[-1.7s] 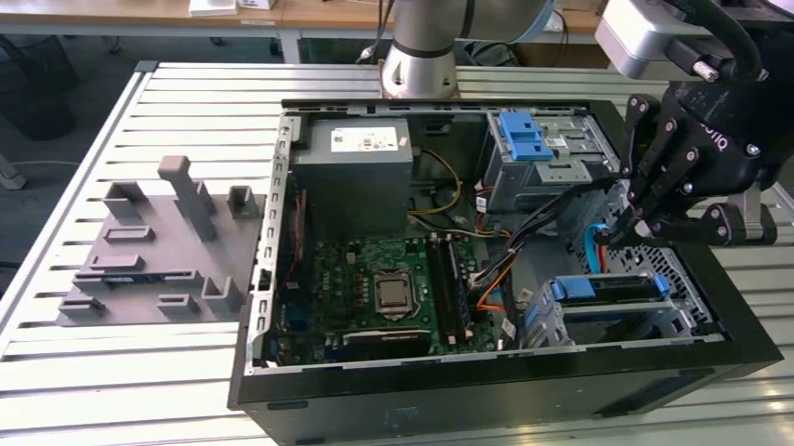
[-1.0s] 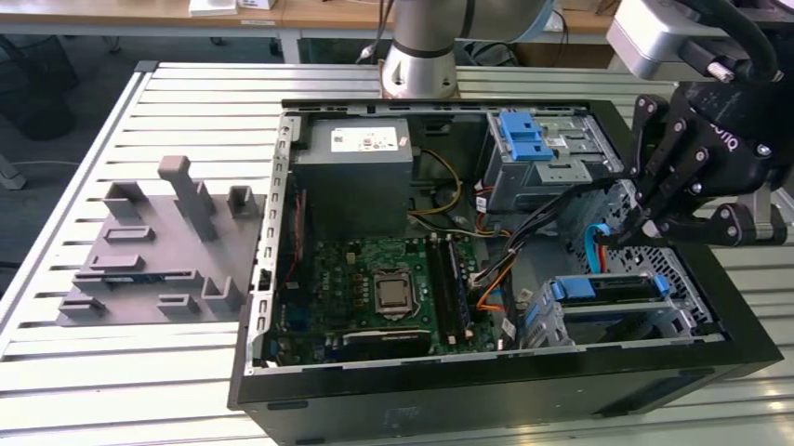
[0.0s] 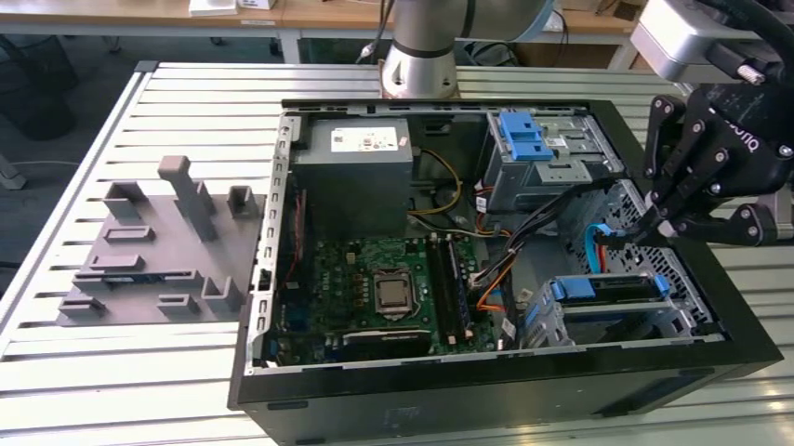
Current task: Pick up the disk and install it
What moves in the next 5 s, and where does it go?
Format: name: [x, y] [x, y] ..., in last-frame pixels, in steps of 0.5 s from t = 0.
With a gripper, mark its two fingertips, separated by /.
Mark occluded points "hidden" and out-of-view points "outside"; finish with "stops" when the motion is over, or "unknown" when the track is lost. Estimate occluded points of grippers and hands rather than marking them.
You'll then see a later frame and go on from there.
gripper: [645, 238]/[646, 238] [645, 235]/[645, 236] [646, 232]/[646, 232] [648, 230]/[648, 231] [649, 229]/[650, 229] [650, 227]/[651, 228] [651, 227]/[651, 227] stops

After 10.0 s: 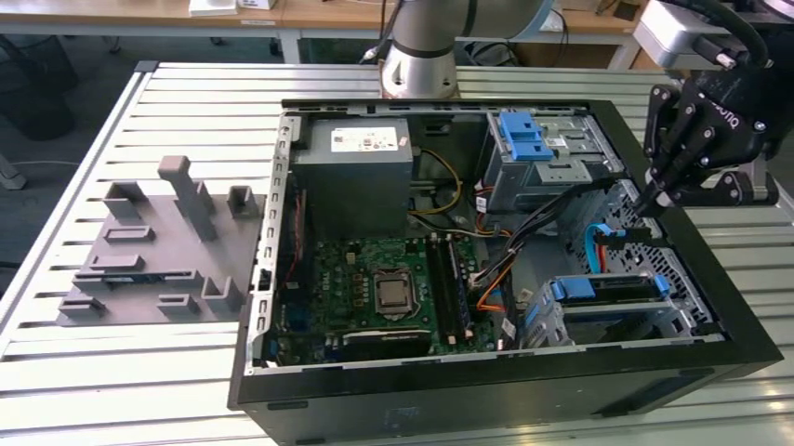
gripper: [646, 210]/[646, 210] [645, 209]/[646, 210] [644, 209]/[645, 210] [644, 209]/[644, 210] [644, 209]/[644, 210] [641, 207]/[646, 216] [638, 208]/[648, 225] [636, 212]/[645, 229] [634, 214]/[644, 231] stops

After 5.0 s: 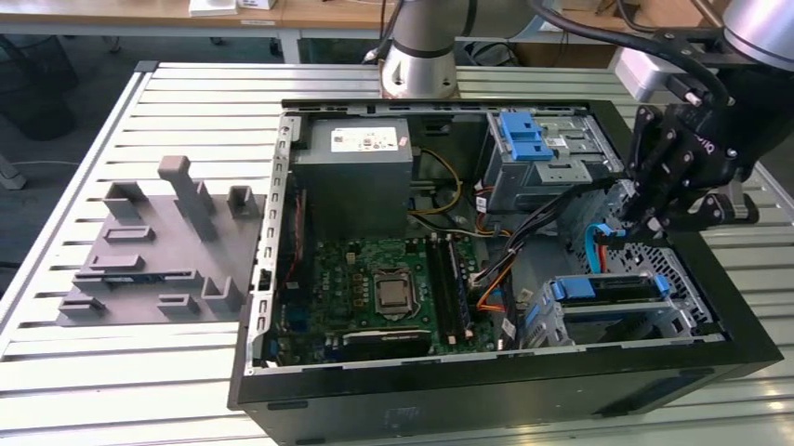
gripper: [631, 219]/[640, 236] [630, 221]/[639, 237] [629, 223]/[638, 239] [632, 230]/[634, 235] [631, 230]/[634, 235] [631, 230]/[634, 235] [630, 227]/[633, 233] [631, 229]/[633, 234] [632, 234]/[634, 239] stops

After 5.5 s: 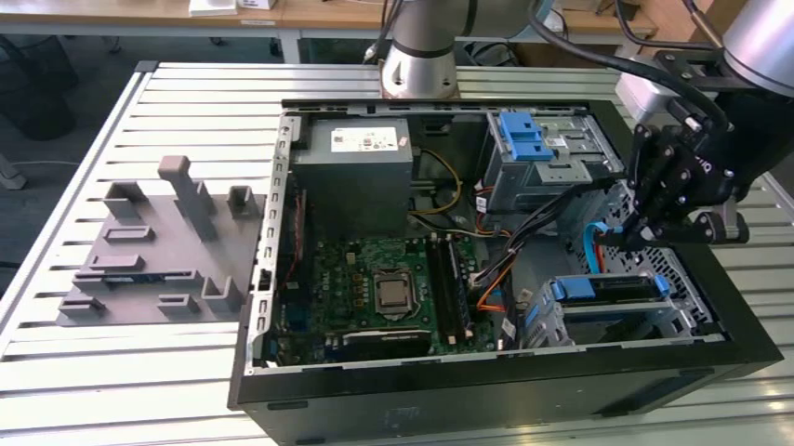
gripper: [630, 237]/[633, 242] [632, 242]/[634, 247] [630, 241]/[633, 247] [629, 241]/[632, 246] [630, 244]/[632, 250] [630, 245]/[633, 251] [629, 243]/[631, 248] [628, 242]/[630, 248] [629, 247]/[632, 252] [631, 250]/[633, 256] [632, 253]/[634, 259]

